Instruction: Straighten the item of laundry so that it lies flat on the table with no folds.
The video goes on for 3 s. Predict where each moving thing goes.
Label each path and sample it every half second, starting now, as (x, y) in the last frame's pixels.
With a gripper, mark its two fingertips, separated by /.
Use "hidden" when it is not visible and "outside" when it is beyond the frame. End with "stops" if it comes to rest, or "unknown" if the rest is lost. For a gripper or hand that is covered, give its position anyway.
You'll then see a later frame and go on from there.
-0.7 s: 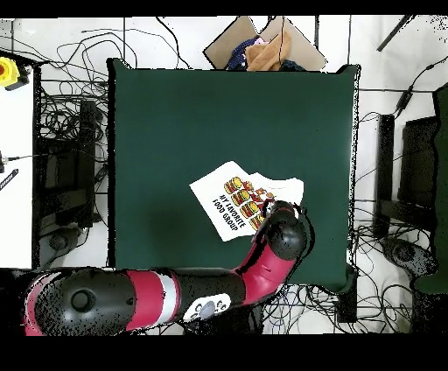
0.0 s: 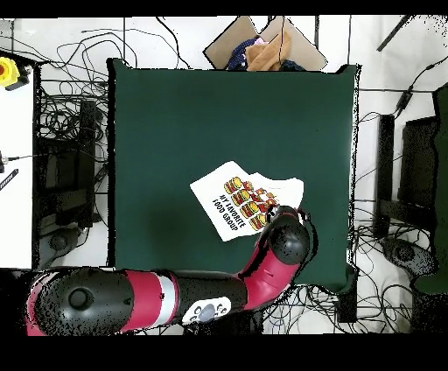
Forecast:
gripper: (280, 205)/(293, 207) (276, 211)/(289, 213) (274, 211)/(286, 214) (269, 215)/(280, 218) (273, 216)/(273, 216) (272, 216)/(272, 216) (274, 221)/(274, 221)

